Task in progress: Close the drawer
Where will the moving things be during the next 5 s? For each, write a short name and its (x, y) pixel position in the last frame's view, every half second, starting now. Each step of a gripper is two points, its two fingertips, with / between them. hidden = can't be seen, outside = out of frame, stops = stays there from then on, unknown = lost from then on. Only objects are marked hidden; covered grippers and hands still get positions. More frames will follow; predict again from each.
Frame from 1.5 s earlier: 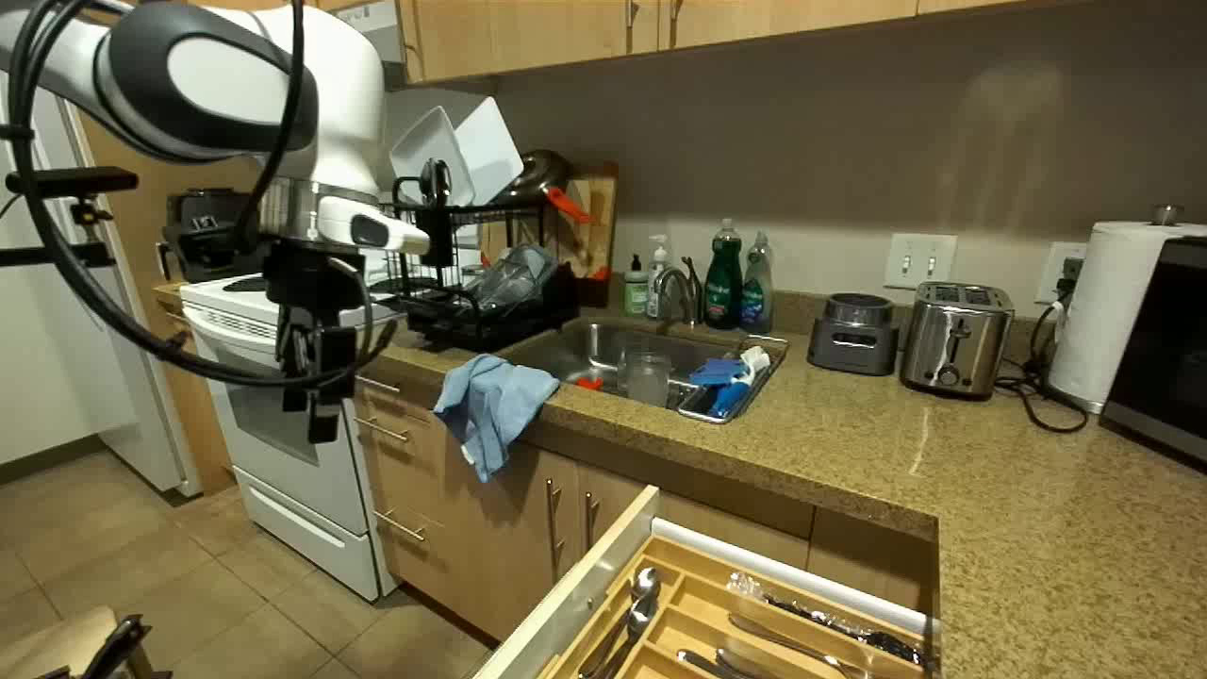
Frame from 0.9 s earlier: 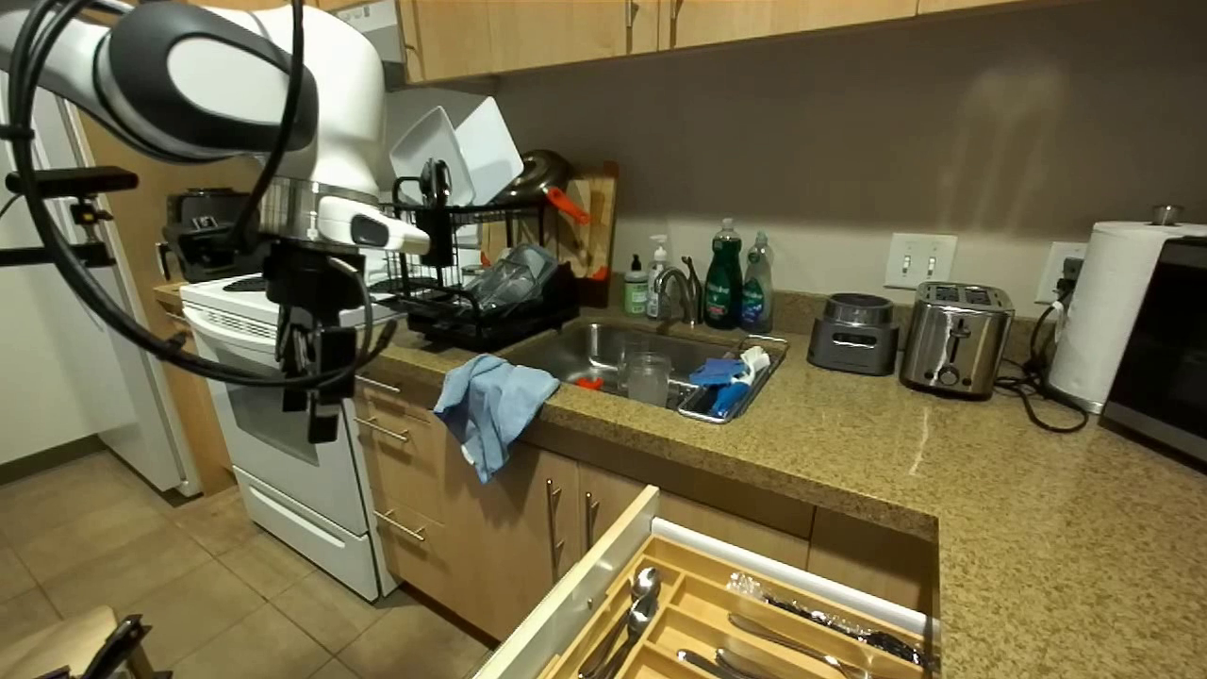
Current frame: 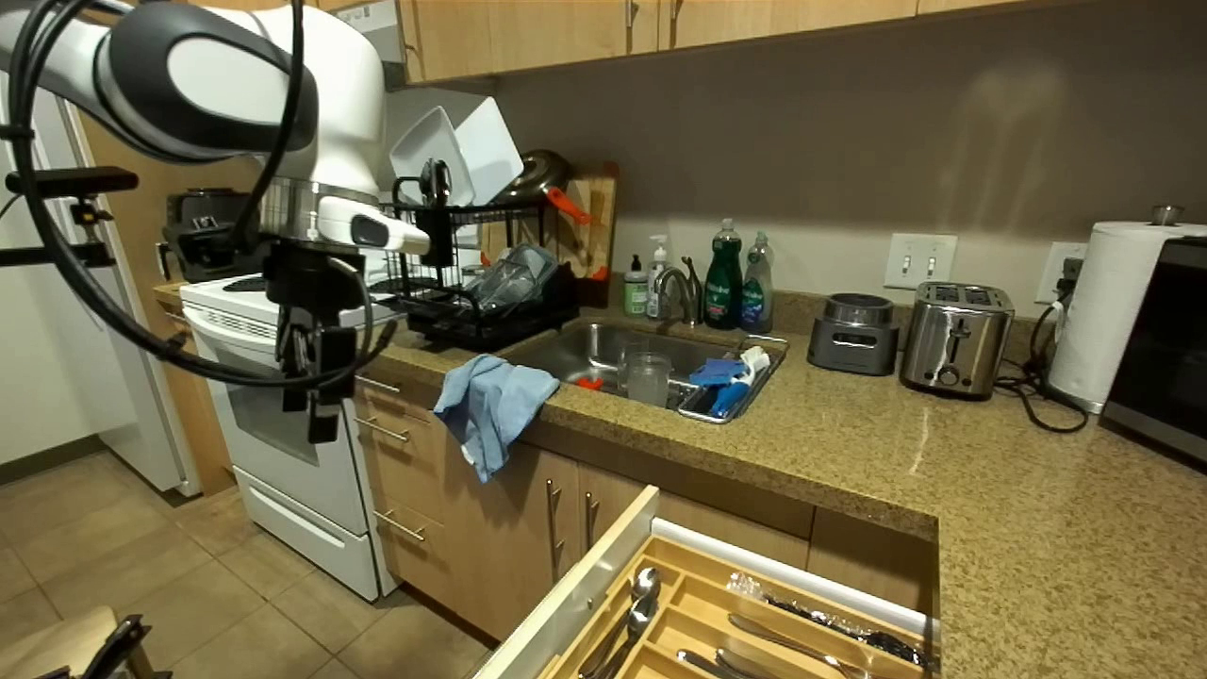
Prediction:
gripper: (321, 441)/(297, 413) (320, 444)/(296, 416) (339, 488)/(314, 463) (412, 495)/(386, 478) (482, 518)/(455, 514) (537, 522)/(508, 528) (568, 522)/(538, 537) (562, 514)/(536, 536) (573, 502)/(551, 529) (607, 500)/(587, 530) (624, 505)/(610, 539)

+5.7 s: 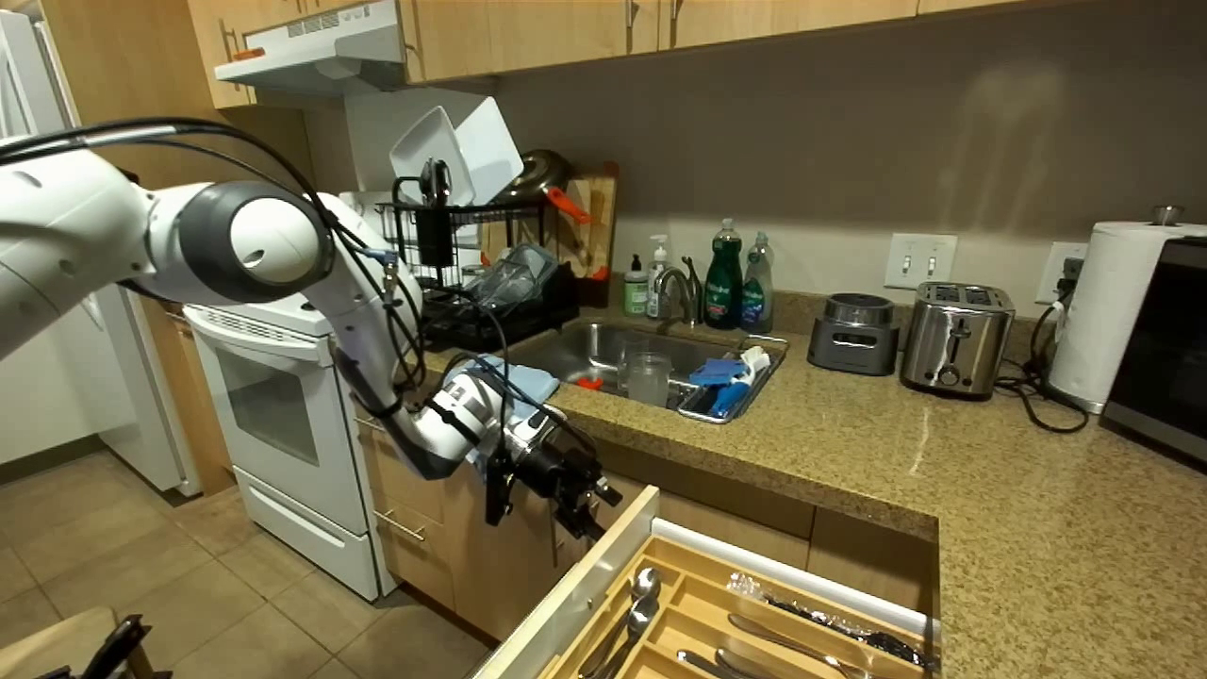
gripper: (619, 503)/(611, 539) (625, 496)/(621, 536) (622, 508)/(621, 550) (620, 518)/(620, 562) (622, 518)/(623, 562) (628, 518)/(629, 561) (636, 518)/(638, 562) (645, 520)/(648, 564) (645, 520)/(648, 565) (635, 521)/(639, 566) (593, 523)/(598, 566)

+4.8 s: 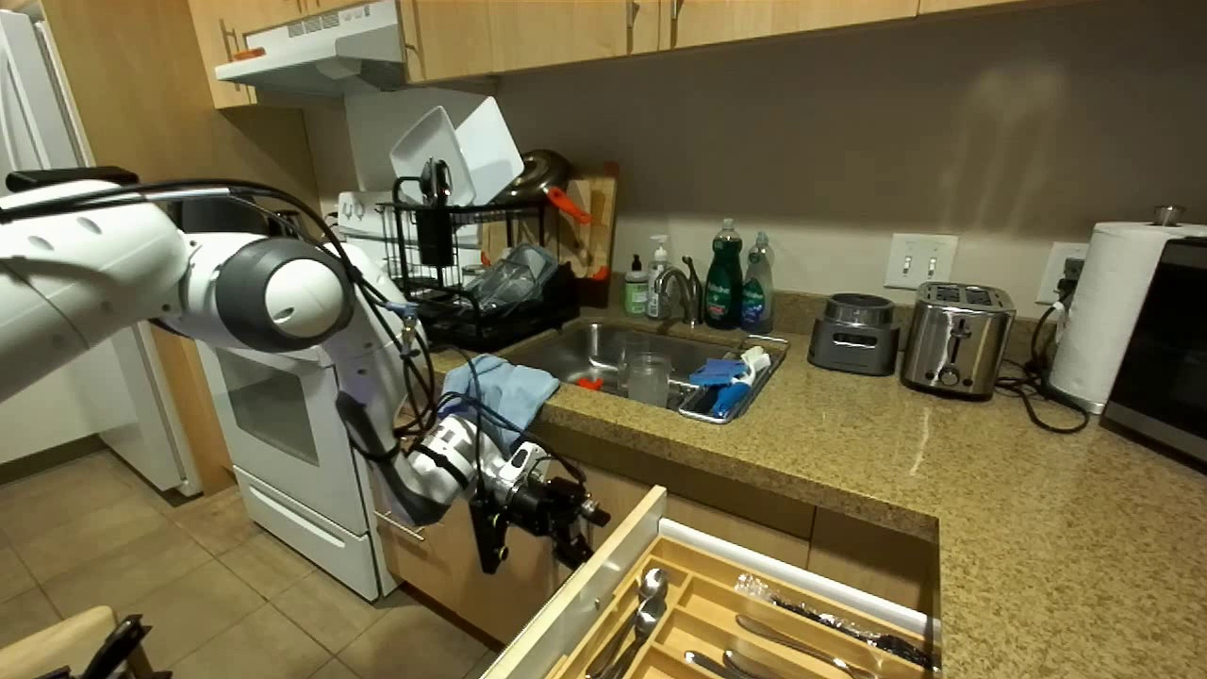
wooden cutlery drawer: (707, 619) (707, 619) (707, 619) (707, 619) (707, 619) (710, 619) (725, 619) (766, 621) (794, 623) (812, 624) (809, 624)
gripper: (608, 522)/(612, 566) (590, 528)/(594, 568) (599, 544)/(600, 563) (605, 554)/(605, 554) (619, 555)/(619, 556) (620, 555)/(620, 555) (630, 558)/(630, 559) (689, 577)/(689, 577) (737, 580)/(737, 580) (696, 579)/(696, 580) (639, 589)/(639, 590)

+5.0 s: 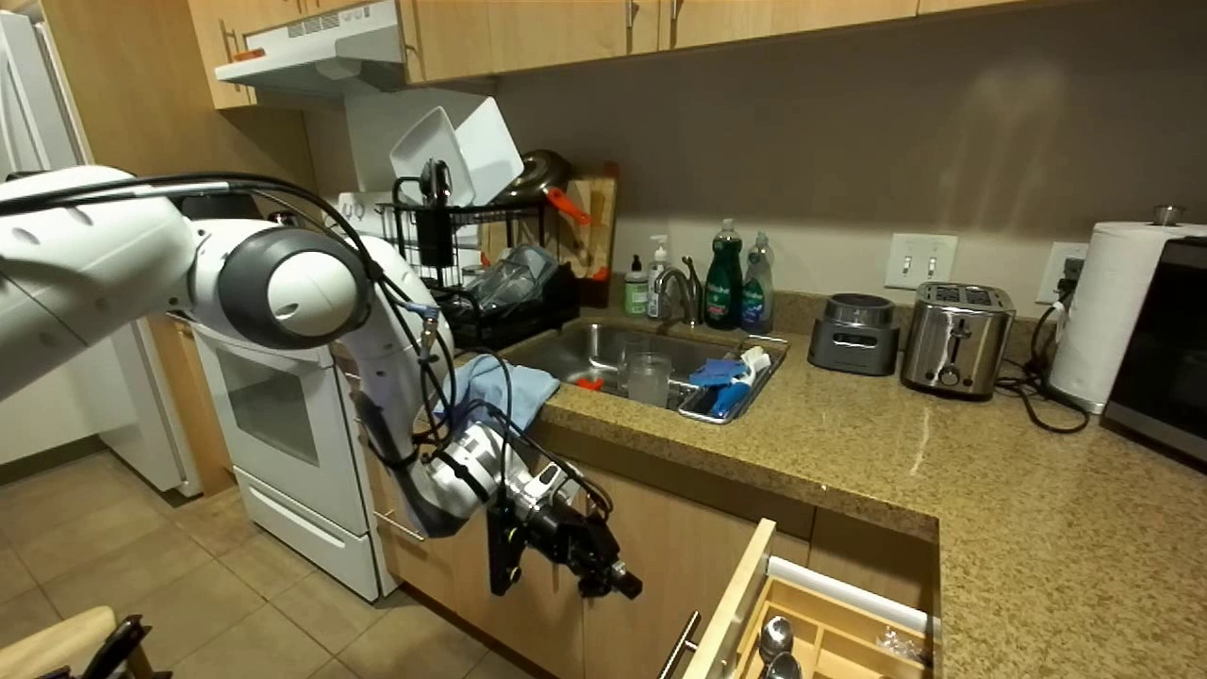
wooden cutlery drawer: (809, 624) (809, 624) (809, 624) (809, 624) (811, 624) (830, 627) (845, 630) stops
gripper: (639, 589)/(639, 590) (665, 608)/(665, 609) (684, 620)/(684, 621) (696, 635)/(696, 636) (699, 643)/(699, 644) (721, 655)/(721, 656) (762, 670)/(761, 671) (743, 640)/(742, 641) (676, 580)/(676, 580) (683, 562)/(682, 563) (694, 576)/(694, 577)

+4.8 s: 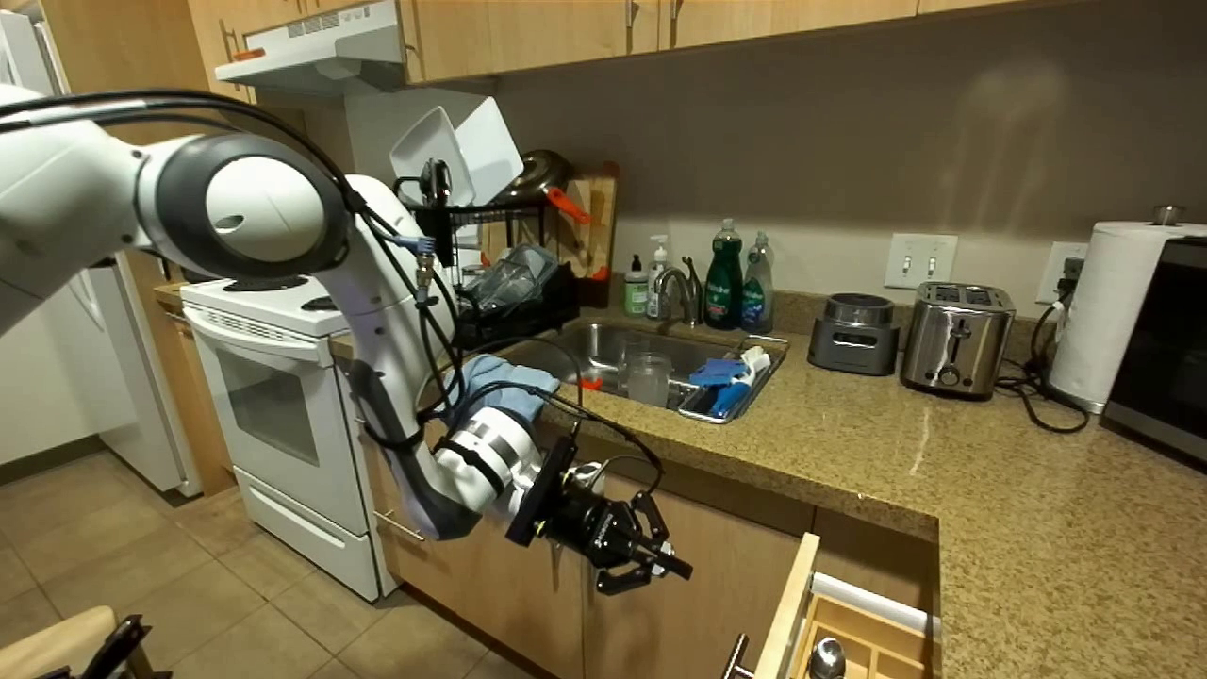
gripper: (690, 570)/(690, 571) (702, 586)/(702, 587) (681, 575)/(681, 576) (682, 575)/(682, 576) (682, 575)/(682, 576) (682, 574)/(681, 578) (688, 558)/(671, 598) (683, 580)/(676, 594) (703, 607)/(702, 607) (743, 641)/(743, 642) (766, 653)/(766, 653)

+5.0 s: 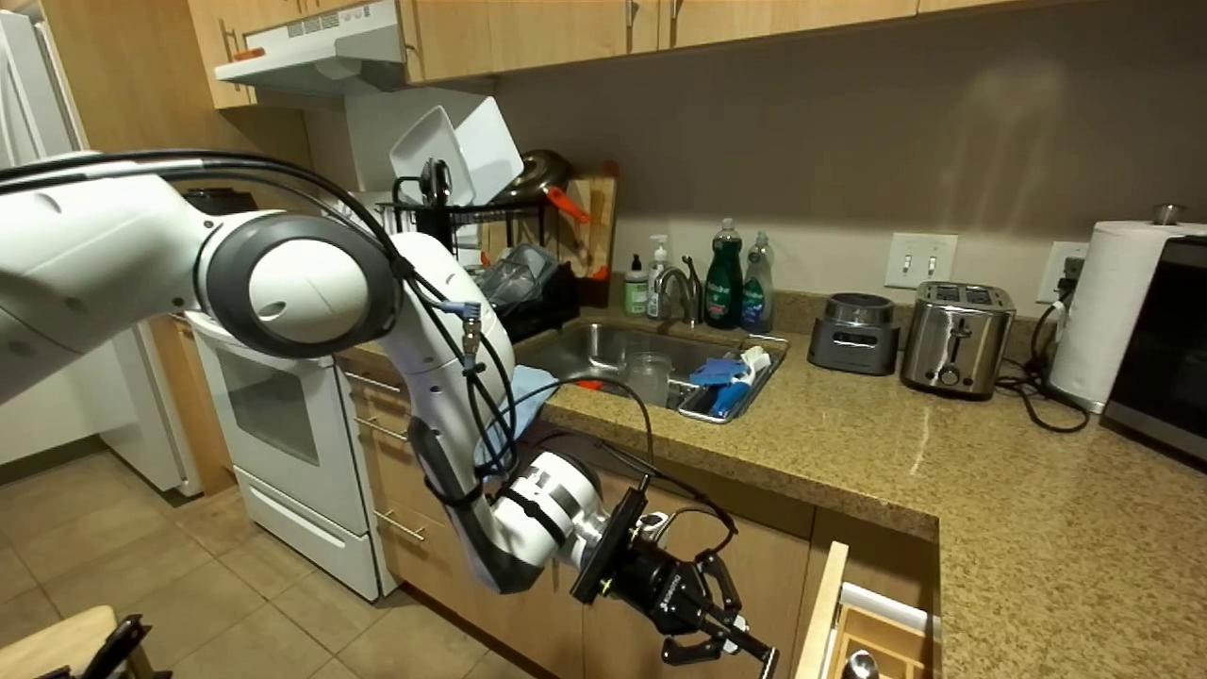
gripper: (766, 653)/(766, 653) (791, 668)/(791, 669) outside outside outside outside outside outside outside outside outside

